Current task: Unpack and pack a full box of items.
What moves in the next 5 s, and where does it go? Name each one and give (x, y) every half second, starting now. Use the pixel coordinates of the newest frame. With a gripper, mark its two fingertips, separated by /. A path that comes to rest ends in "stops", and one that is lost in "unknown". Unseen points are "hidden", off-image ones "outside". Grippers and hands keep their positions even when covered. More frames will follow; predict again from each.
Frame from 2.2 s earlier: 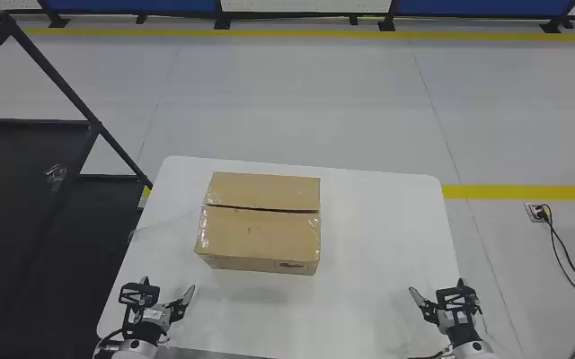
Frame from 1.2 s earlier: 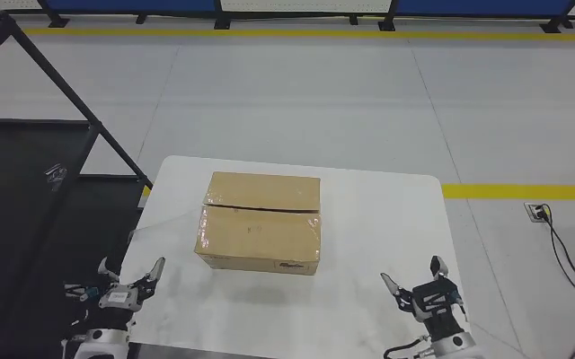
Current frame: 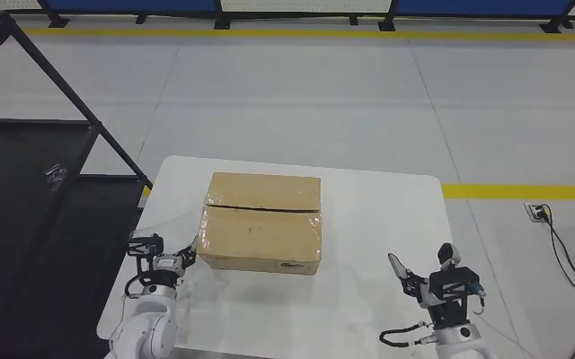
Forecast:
brown cardboard box: (261, 223) (264, 223) (266, 223) (266, 223) (266, 223) (266, 223) (266, 223) (274, 223) (279, 223) stops
robot's left gripper: (152, 237)/(203, 235) (160, 224)/(210, 222) (163, 223)/(213, 223) (122, 231)/(176, 227) (136, 197)/(184, 200) (146, 182)/(194, 183) (176, 175)/(219, 185) (190, 174)/(231, 187) (184, 167)/(227, 175) (167, 206)/(207, 217) (182, 216)/(220, 236)
robot's right gripper: (386, 257)/(449, 245) (392, 261)/(457, 251) (390, 265)/(454, 254) (382, 258)/(445, 246) (389, 261)/(454, 249) (391, 256)/(454, 246) (402, 261)/(465, 254) (398, 258)/(460, 250) (394, 257)/(454, 246) (385, 249)/(443, 234) (377, 251)/(433, 235)

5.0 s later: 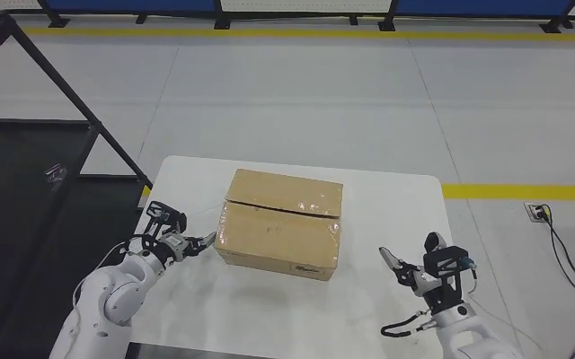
brown cardboard box: (280, 223) (281, 223) (279, 224) (277, 225) (274, 226) (273, 230) (273, 233) (275, 234) (276, 235) (279, 237) (280, 237)
robot's left gripper: (182, 216)/(220, 236) (183, 214)/(221, 234) (156, 196)/(193, 197) (155, 196)/(191, 195) (165, 193)/(203, 199) (176, 211)/(206, 241) (186, 221)/(216, 253) (202, 227)/(229, 262) (212, 229)/(236, 269) (217, 232)/(236, 276) (207, 227)/(227, 270)
robot's right gripper: (377, 251)/(433, 235) (351, 255)/(392, 234) (331, 246)/(356, 232) (324, 237)/(336, 227) (348, 278)/(334, 251) (337, 317)/(327, 273) (352, 246)/(350, 242) (355, 252)/(349, 240) (350, 225)/(345, 228) (358, 216)/(349, 223) (335, 206)/(334, 231)

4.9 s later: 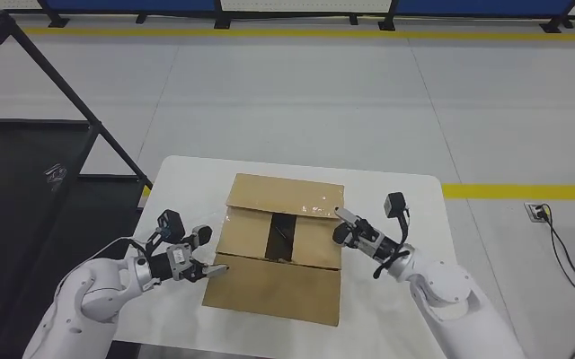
robot's left gripper: (209, 227)/(228, 270) (203, 227)/(225, 267) (199, 225)/(221, 261) (197, 220)/(220, 255) (193, 222)/(216, 256) (192, 219)/(217, 251) (159, 199)/(188, 220) (162, 201)/(191, 224) (176, 208)/(203, 238) (188, 217)/(215, 261) (189, 208)/(226, 242)
robot's right gripper: (337, 208)/(336, 231) (334, 173)/(329, 200) (336, 161)/(329, 189) (330, 132)/(320, 162) (327, 131)/(331, 161) (323, 127)/(322, 156) (273, 172)/(281, 197) (262, 194)/(278, 220) (259, 181)/(260, 216) (248, 159)/(238, 197) (233, 165)/(222, 204)

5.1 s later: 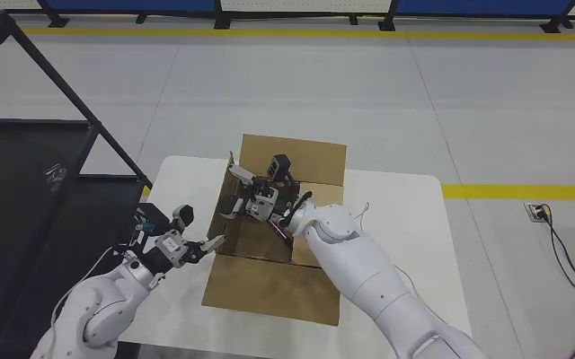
robot's left gripper: (187, 206)/(226, 239) (164, 203)/(206, 227) (143, 219)/(184, 232) (148, 224)/(188, 236) (126, 202)/(172, 213) (169, 178)/(212, 213) (231, 193)/(264, 220) (254, 217)/(284, 236) (277, 239)/(306, 235) (297, 230)/(314, 224) (312, 216)/(323, 220)
robot's right gripper: (233, 165)/(221, 204) (240, 167)/(227, 203) (289, 152)/(266, 184) (315, 152)/(283, 182) (322, 151)/(289, 181) (364, 162)/(321, 183) (419, 179)/(364, 192) (417, 188)/(363, 193) (457, 208)/(397, 205) (478, 215)/(411, 207) (482, 216)/(414, 207)

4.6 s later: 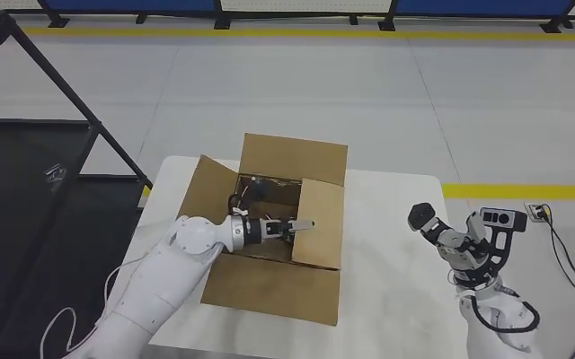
robot's left gripper: (299, 228)/(313, 222) (317, 212)/(328, 218) (347, 219)/(372, 235) (356, 228)/(389, 245) (359, 232)/(392, 247) (339, 192)/(362, 201) (234, 178)/(241, 187) (186, 191)/(185, 195) (186, 191)/(185, 195) (154, 191)/(140, 184) (155, 194)/(140, 185)
robot's right gripper: (479, 215)/(412, 207) (485, 218)/(416, 208) (505, 231)/(431, 216) (533, 243)/(452, 223) (527, 235)/(448, 218) (495, 226)/(432, 210) (318, 210)/(339, 203) (273, 203)/(308, 201) (273, 203)/(308, 202) (270, 233)/(312, 207) (269, 240)/(310, 213)

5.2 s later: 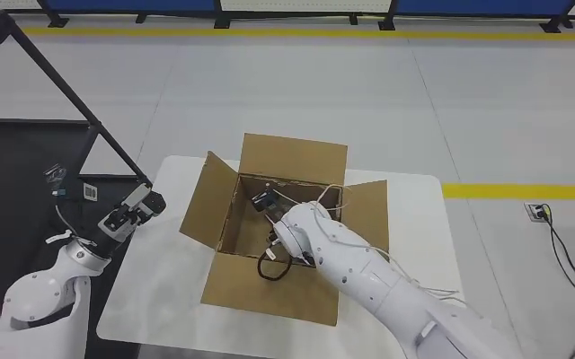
slim purple metallic pen: (287, 240) (287, 240) (287, 240) (287, 240) (287, 240) (288, 241) (282, 236) (286, 224) (290, 213) (334, 199) (402, 216)
robot's left gripper: (159, 196)/(144, 186) (161, 200)/(144, 190) (170, 202)/(156, 195) (174, 209)/(159, 205) (173, 212)/(158, 209) (170, 212)/(154, 210) (168, 210)/(152, 207) (174, 207)/(160, 204) (178, 207)/(166, 204) (193, 210)/(187, 208) (223, 208)/(226, 208)
robot's right gripper: (265, 242)/(305, 215) (272, 248)/(302, 225) (277, 245)/(294, 232) (278, 247)/(294, 235) (283, 246)/(292, 241) (289, 247)/(290, 246) (277, 235)/(278, 234) (268, 221)/(269, 220) (264, 210)/(265, 209) (330, 203)/(333, 202) (430, 233)/(433, 233)

